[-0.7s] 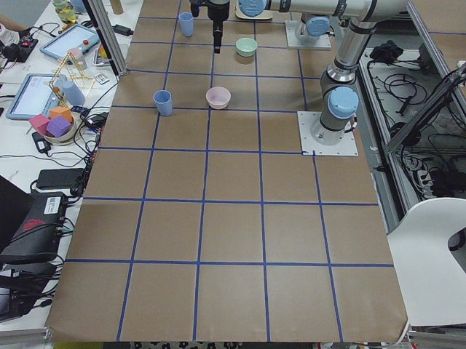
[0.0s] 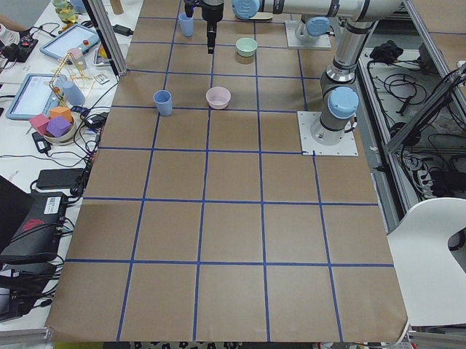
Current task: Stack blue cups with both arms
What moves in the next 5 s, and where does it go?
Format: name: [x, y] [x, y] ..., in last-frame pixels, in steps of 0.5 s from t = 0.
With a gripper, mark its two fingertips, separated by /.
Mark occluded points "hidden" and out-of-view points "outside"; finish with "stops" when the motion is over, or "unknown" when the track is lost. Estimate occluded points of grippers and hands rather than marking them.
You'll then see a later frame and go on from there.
blue cup: [163, 103] [163, 103] [163, 101] [165, 95] [166, 88] [173, 79] [190, 64] stops
right gripper: [210, 54]/[211, 51] [182, 71]/[184, 68] [162, 84]/[165, 79] [164, 81]/[166, 77] [166, 79]/[168, 75] [174, 72]/[175, 69] [191, 58]/[192, 55] [198, 45]/[200, 43] [205, 33]/[207, 30] [212, 38]/[213, 36] [218, 46]/[218, 43]

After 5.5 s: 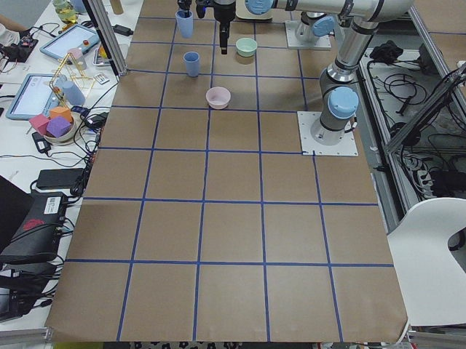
blue cup: [185, 24] [187, 33] [188, 41] [188, 43] [187, 46] [189, 53] stops
left gripper: [186, 17]/[188, 15] [188, 26]/[190, 24] [190, 34]/[192, 32] [189, 37]/[192, 34] [188, 39]/[191, 36] [187, 41]/[192, 35] outside outside outside outside outside

